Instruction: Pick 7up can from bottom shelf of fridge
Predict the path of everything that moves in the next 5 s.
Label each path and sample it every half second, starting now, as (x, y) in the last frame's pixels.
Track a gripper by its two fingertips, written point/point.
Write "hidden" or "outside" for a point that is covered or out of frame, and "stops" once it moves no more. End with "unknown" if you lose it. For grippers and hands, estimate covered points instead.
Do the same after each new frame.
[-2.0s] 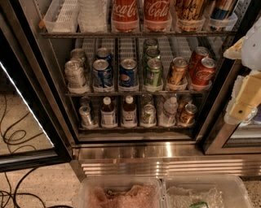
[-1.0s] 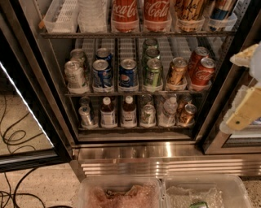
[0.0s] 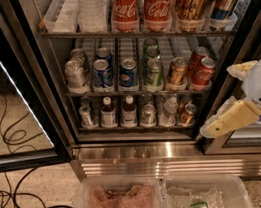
robot gripper: (201, 133)/(227, 69) (184, 131)/(216, 78) (162, 132)/(198, 89) (161, 131)/(198, 87) (162, 139)/(195, 95) (163, 155)/(192, 112) (160, 166)/(190, 126) (158, 168)/(186, 125) (155, 166)/(184, 124) (151, 163)/(182, 123) (148, 159)/(180, 121)

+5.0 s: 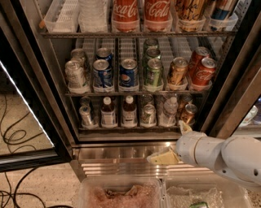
robot gripper: (148, 159)/(180, 121) (141, 152)/(172, 117) (134, 148)/(164, 115) (133, 149)/(163, 116) (131, 150)/(161, 119) (131, 149)/(160, 118) (130, 147)/(160, 117) (133, 143)/(162, 114) (134, 141)/(162, 112) (133, 138)/(160, 110) (133, 135)/(159, 108)

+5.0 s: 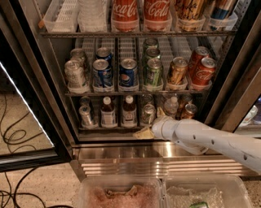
robot gripper: (133, 135)/(159, 108) (132, 134)/(158, 107) (132, 133)/(158, 106) (131, 131)/(157, 104) (131, 128)/(156, 103) (135, 121)/(154, 104) (137, 118)/(152, 105) (137, 118)/(152, 106) (139, 118)/(154, 106) (141, 119)/(157, 107) (140, 117)/(157, 106)

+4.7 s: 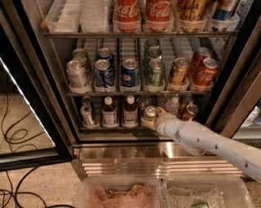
silver-green 7up can: (150, 115) (148, 113) (146, 110) (145, 109) (145, 109) (145, 108) (149, 111) (154, 118) (155, 130) (155, 135) (154, 143)
robot gripper: (142, 119)/(158, 108) (140, 116)/(157, 106) (138, 113)/(155, 104) (136, 112)/(155, 103) (136, 112)/(154, 103) (135, 110)/(153, 101) (139, 114)/(157, 104) (144, 122)/(163, 111) (144, 134)/(164, 122) (145, 139)/(164, 127) (143, 146)/(163, 134)

